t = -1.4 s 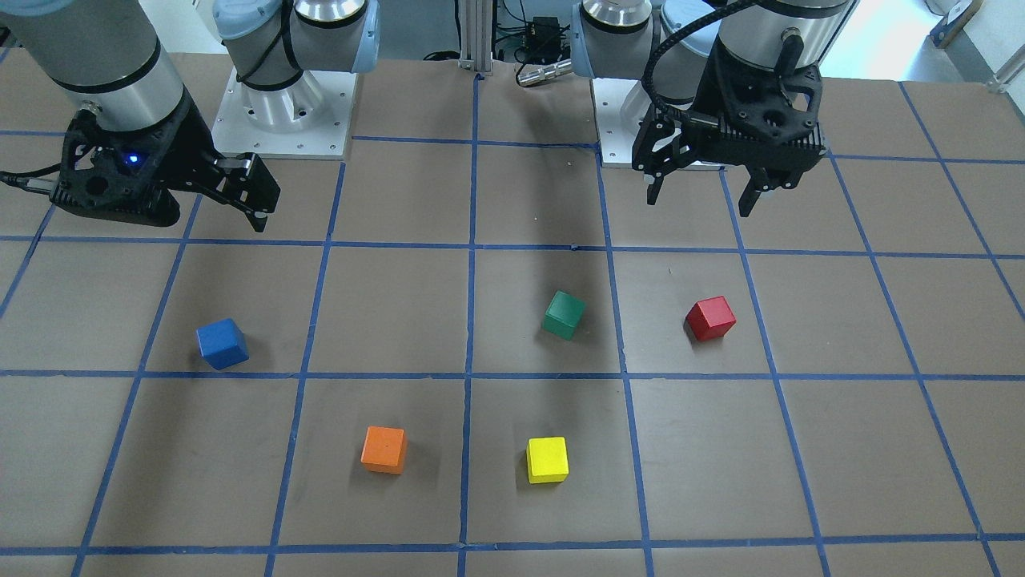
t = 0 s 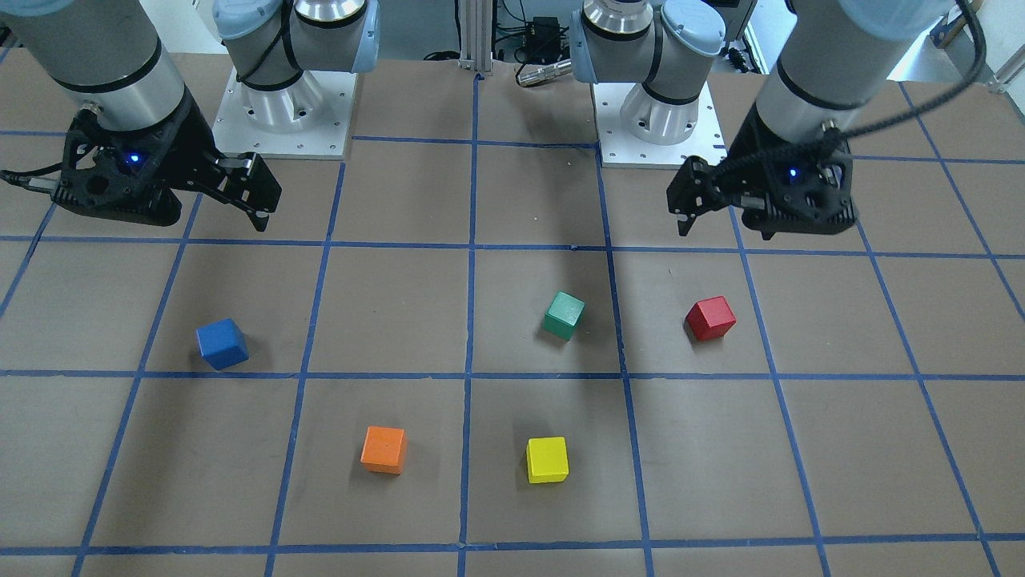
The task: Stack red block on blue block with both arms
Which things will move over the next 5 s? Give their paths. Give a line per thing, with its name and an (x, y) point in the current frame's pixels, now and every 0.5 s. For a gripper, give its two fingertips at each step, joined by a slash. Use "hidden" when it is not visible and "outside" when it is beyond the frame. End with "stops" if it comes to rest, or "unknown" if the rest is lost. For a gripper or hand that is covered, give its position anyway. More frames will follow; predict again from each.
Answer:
red block: (711, 319) (711, 319) (711, 319) (711, 319) (692, 330) (663, 339) (561, 337) hidden (463, 378) stops
robot's left gripper: (759, 235)/(684, 229) (770, 288)/(712, 289) (745, 310)/(694, 313) (728, 320)/(685, 322) (723, 324)/(694, 325) (679, 342)/(643, 337) (544, 342)/(508, 335) (487, 354)/(452, 348) (482, 370)/(441, 363) (523, 365)/(458, 354) (653, 295)/(579, 280)
robot's right gripper: (262, 226)/(182, 216) (261, 226)/(180, 215) (261, 226)/(181, 215) (261, 226)/(181, 215) (261, 226)/(180, 215) (261, 226)/(180, 216) (264, 224)/(184, 214) (264, 225)/(185, 215) (266, 226)/(188, 216) (267, 233)/(189, 222) (288, 265)/(212, 258)

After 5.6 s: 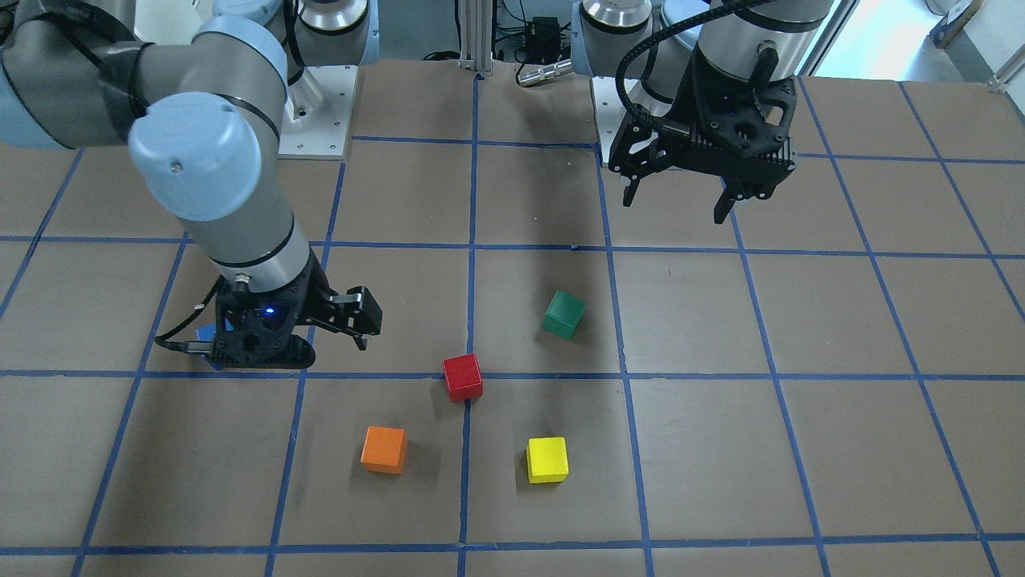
red block: (463, 378) (463, 378) (463, 378) (463, 378) (463, 378) (463, 378) (449, 372) (423, 359) (365, 348) (287, 337) (208, 327)
robot's left gripper: (713, 216)/(632, 199) (713, 211)/(633, 197) (715, 206)/(635, 191) (716, 207)/(636, 192) (731, 211)/(650, 195) stops
robot's right gripper: (362, 343)/(289, 342) (446, 367)/(379, 365) (485, 377)/(423, 378) (492, 378)/(431, 384) (486, 368)/(428, 375) (490, 378)/(433, 387) (482, 382)/(442, 388) (472, 373)/(436, 379) (374, 360)/(332, 362) (277, 329)/(234, 334) (232, 323)/(190, 333)

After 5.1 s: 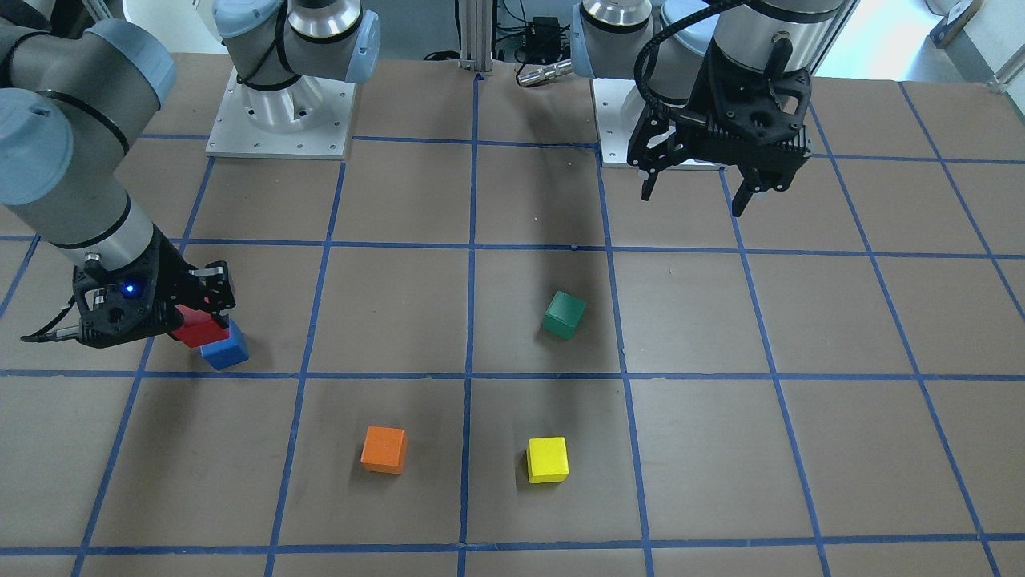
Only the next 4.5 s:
robot's right gripper: (228, 324)/(185, 335) (217, 334)/(177, 345) (228, 338)/(189, 351) (229, 337)/(191, 349) (227, 334)/(189, 346) (230, 332)/(193, 344) (237, 327)/(180, 345) (214, 322)/(146, 338) (180, 266)/(101, 272) (261, 246)/(182, 244)

